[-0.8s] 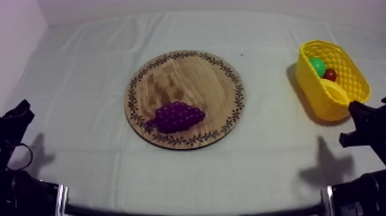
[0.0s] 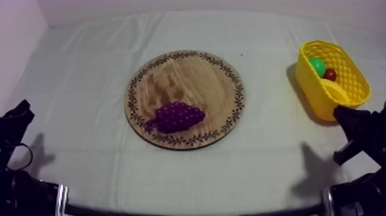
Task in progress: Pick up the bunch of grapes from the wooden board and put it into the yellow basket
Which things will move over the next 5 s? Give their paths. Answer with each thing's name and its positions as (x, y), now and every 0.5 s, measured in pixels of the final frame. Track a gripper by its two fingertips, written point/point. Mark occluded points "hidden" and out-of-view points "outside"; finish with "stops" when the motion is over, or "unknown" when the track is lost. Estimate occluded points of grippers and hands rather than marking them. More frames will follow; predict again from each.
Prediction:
purple bunch of grapes: (177, 118) (177, 118) (177, 118) (177, 118) (177, 118) (177, 118) (177, 118) (177, 118) (177, 118) (179, 117) (172, 90)
robot's right gripper: (339, 113)/(340, 112) (333, 97)/(333, 97) (301, 40)/(301, 39) (237, 4)/(237, 3) (188, 34)/(188, 33) (183, 63)/(187, 25) (185, 99)/(188, 52) (187, 129)/(188, 87) (182, 133)/(184, 95) (182, 128)/(184, 102) (176, 103)/(179, 75)

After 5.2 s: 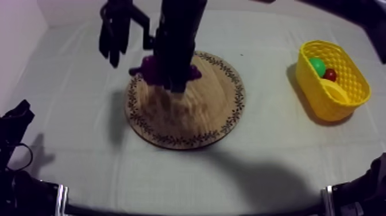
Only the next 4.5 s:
purple bunch of grapes: (167, 71) (183, 26) (268, 20) (327, 42) (329, 63) (331, 84) (332, 92) (332, 95) stops
robot's right gripper: (172, 81)/(176, 51) (189, 40)/(200, 9) (273, 30)/(288, 10) (330, 53)/(347, 42) (342, 65)/(360, 58) (325, 78)/(350, 70) (334, 63)/(356, 56) (354, 61)/(364, 58) (371, 76)/(372, 76) (355, 106)/(356, 106)

